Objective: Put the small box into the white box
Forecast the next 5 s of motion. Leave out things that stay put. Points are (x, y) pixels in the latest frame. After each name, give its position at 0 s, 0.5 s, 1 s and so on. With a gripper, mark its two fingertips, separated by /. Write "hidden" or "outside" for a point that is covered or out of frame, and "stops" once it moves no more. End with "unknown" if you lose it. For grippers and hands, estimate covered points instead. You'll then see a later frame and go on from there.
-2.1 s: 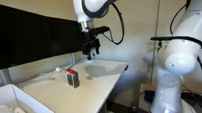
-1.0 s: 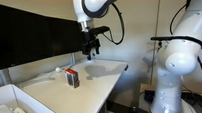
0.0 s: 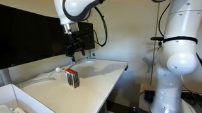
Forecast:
gripper: (84, 55)/(75, 61) (74, 61)/(62, 66) (75, 62)/(63, 66) (77, 63)/(65, 68) (77, 63)/(65, 68) (77, 63)/(65, 68) (72, 66)/(60, 71) (69, 68)/(56, 73) (70, 65)/(58, 68) (76, 70)/(63, 74) (80, 71)/(68, 75)

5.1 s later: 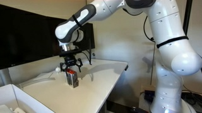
small red and gray box: (71, 78) (71, 78) (70, 79) (69, 78) (65, 73) (56, 67) (46, 62) (42, 57) (48, 54) (49, 56) (39, 62)
gripper: (80, 72)/(68, 76) (76, 76)/(66, 79) (73, 77)/(68, 79) (72, 77)/(67, 78) (69, 71)/(63, 72) (58, 65)/(51, 66) (45, 62)/(37, 63) (47, 54)/(39, 55) (52, 53)/(45, 54) (54, 53)/(48, 53) (46, 61)/(38, 63)

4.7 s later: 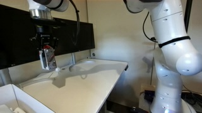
small red and gray box: (48, 58) (32, 66) (7, 61) hidden hidden hidden hidden hidden hidden hidden hidden
gripper: (52, 55)/(45, 57) (37, 64)/(28, 65) (13, 58)/outside outside outside outside outside outside outside outside outside

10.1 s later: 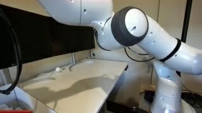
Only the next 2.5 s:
small red and gray box: (15, 112) (9, 112) hidden hidden hidden hidden
gripper: outside outside outside (4, 54)/outside (38, 45)/(17, 51) (54, 41)/(36, 48)

